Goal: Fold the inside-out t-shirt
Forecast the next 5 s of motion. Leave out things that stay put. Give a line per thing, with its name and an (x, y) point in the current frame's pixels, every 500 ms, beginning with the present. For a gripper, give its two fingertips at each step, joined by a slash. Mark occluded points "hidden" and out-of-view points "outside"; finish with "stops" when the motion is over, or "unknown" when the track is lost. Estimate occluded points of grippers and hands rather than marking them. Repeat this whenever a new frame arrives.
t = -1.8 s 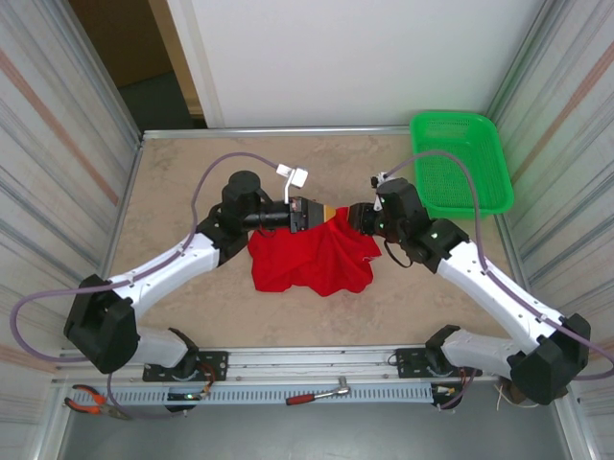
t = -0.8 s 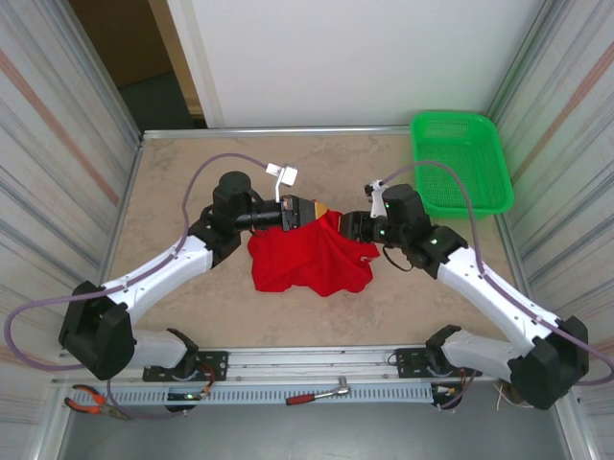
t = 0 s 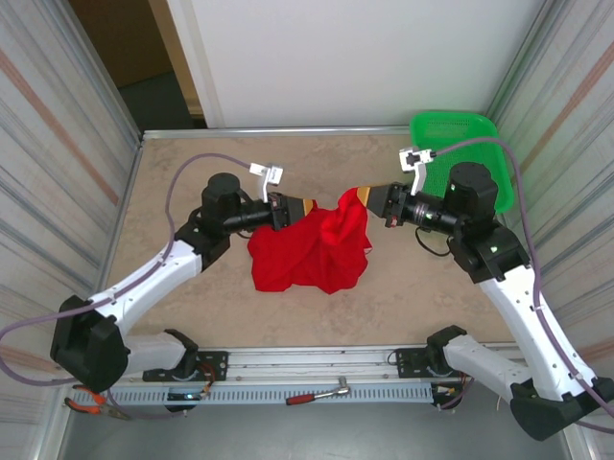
red t-shirt: (313, 246) (316, 249) (316, 249) (310, 228) (315, 221) (322, 207) (318, 218) (315, 225) (315, 225) (316, 214) (317, 224)
robot's left gripper: (308, 203)/(312, 205) (305, 214)/(318, 226) (321, 225)/(335, 234) (311, 186)/(312, 186) (297, 172)/(297, 173) (272, 105)/(272, 106) (232, 151)/(246, 142) (266, 209)/(286, 205) (272, 245)/(294, 239) (256, 204)/(257, 203) (229, 173)/(230, 172)
robot's right gripper: (361, 190)/(361, 190) (358, 201)/(358, 201) (359, 202)/(359, 202) (379, 193)/(379, 193) (379, 173)/(379, 173) (399, 73)/(399, 72) (302, 74)/(302, 74) (332, 153)/(356, 162) (347, 244)/(371, 249) (402, 229)/(402, 229) (411, 231)/(425, 240)

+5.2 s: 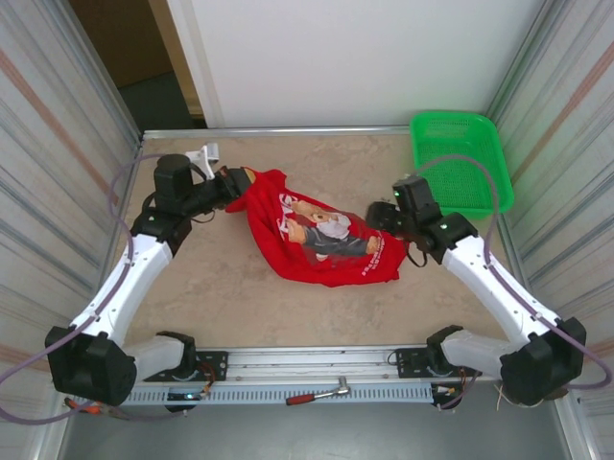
red t-shirt: (317, 234) (317, 236) (317, 237) (317, 237) (319, 236) (320, 236) (321, 236) (325, 238) (329, 240) stops
robot's left gripper: (253, 177)/(253, 176) (260, 181)/(260, 181) (261, 182)/(261, 182) (261, 186)/(261, 186) (247, 187)/(259, 182) (275, 235)/(296, 240) (274, 220)/(296, 226) (291, 216)/(312, 224) (303, 202)/(304, 203) (312, 197)/(312, 198) (311, 192)/(311, 192)
robot's right gripper: (374, 215)/(400, 221) (283, 220)/(309, 213) (279, 226)/(305, 219) (292, 216)/(292, 216) (307, 206)/(308, 206) (308, 209)/(308, 209) (309, 213)/(310, 213) (308, 206)/(308, 206) (335, 196)/(336, 196) (339, 201)/(356, 205) (332, 212)/(349, 210)

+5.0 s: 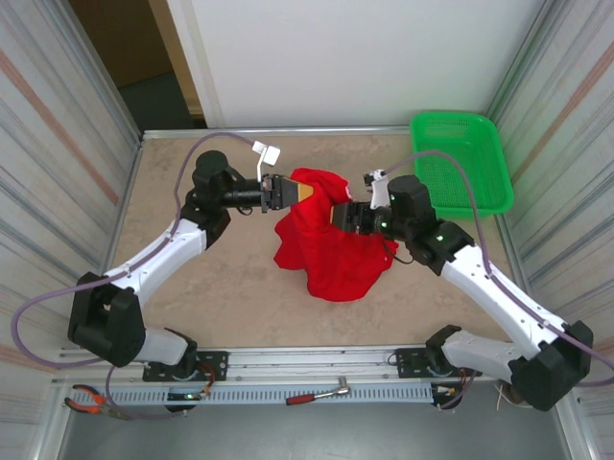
robot's left gripper: (311, 192)/(311, 192) (298, 179)/(298, 179) (284, 184)/(288, 181) (293, 182)/(303, 182) (315, 201)/(324, 187) (324, 196)/(324, 196) (313, 179)/(313, 179) (315, 193)/(315, 193) (307, 196)/(307, 196) (274, 190)/(278, 190) (293, 185)/(306, 198)
robot's right gripper: (332, 212)/(349, 210) (337, 205)/(337, 205) (344, 190)/(344, 190) (343, 191)/(343, 191) (337, 198)/(337, 198) (332, 210)/(332, 210) (353, 230)/(369, 232) (336, 206)/(354, 206) (324, 198)/(324, 198) (339, 183)/(339, 183) (335, 184)/(335, 184)

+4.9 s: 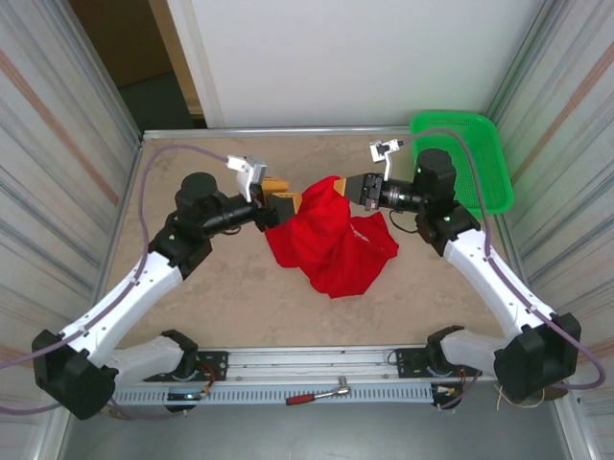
robot's left gripper: (288, 186)/(300, 197) (308, 190)/(321, 204) (317, 199)/(329, 214) (329, 209)/(330, 210) (312, 195)/(313, 195) (313, 196)/(314, 197) (314, 200)/(314, 200) (314, 196)/(315, 196) (303, 197)/(303, 197) (315, 193)/(315, 193) (271, 179)/(281, 180)
robot's right gripper: (335, 183)/(336, 183) (331, 189)/(331, 189) (329, 190)/(329, 190) (335, 189)/(336, 189) (327, 207)/(349, 207) (315, 206)/(338, 204) (311, 209)/(336, 204) (330, 201)/(330, 201) (331, 196)/(331, 196) (325, 195)/(325, 195) (335, 187)/(336, 187)

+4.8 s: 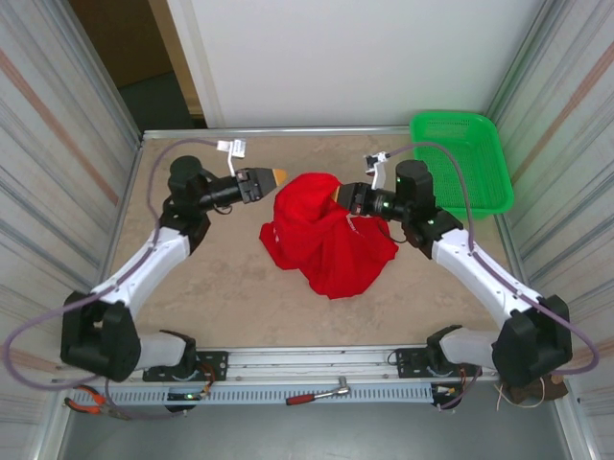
robot's left gripper: (283, 176)/(287, 177) (294, 203)/(310, 211) (312, 201)/(330, 211) (319, 201)/(329, 206) (304, 192)/(304, 192) (304, 191)/(304, 191) (303, 191)/(303, 191) (294, 183)/(294, 183) (279, 184)/(288, 188) (305, 191)/(319, 205) (314, 198)/(315, 198)
robot's right gripper: (332, 192)/(333, 192) (333, 190)/(333, 190) (329, 193)/(330, 193) (328, 193)/(329, 193) (328, 194)/(330, 194) (326, 201)/(340, 202) (317, 207)/(332, 204) (332, 200)/(332, 200) (337, 192)/(337, 192) stops

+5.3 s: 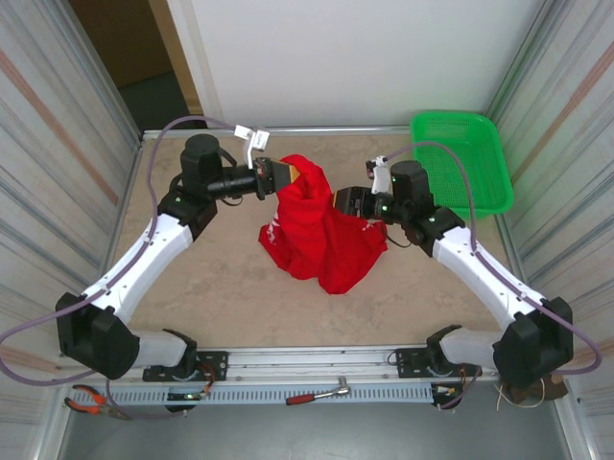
robot's left gripper: (300, 171)/(300, 171) (299, 173)/(300, 174) (299, 174)/(299, 175) (299, 176)/(300, 177) (299, 176)/(300, 177) (299, 178)/(299, 179) (289, 177)/(297, 183) (303, 179)/(316, 194) (317, 180)/(326, 192) (331, 192)/(331, 193) (313, 160)/(313, 161)
robot's right gripper: (334, 197)/(347, 198) (339, 192)/(352, 191) (321, 183)/(334, 182) (317, 179)/(328, 178) (317, 187)/(322, 186) (333, 169)/(333, 169) (347, 165)/(347, 165) (342, 174)/(343, 174) (342, 174)/(342, 174) (340, 176)/(341, 176) (347, 165)/(355, 166)

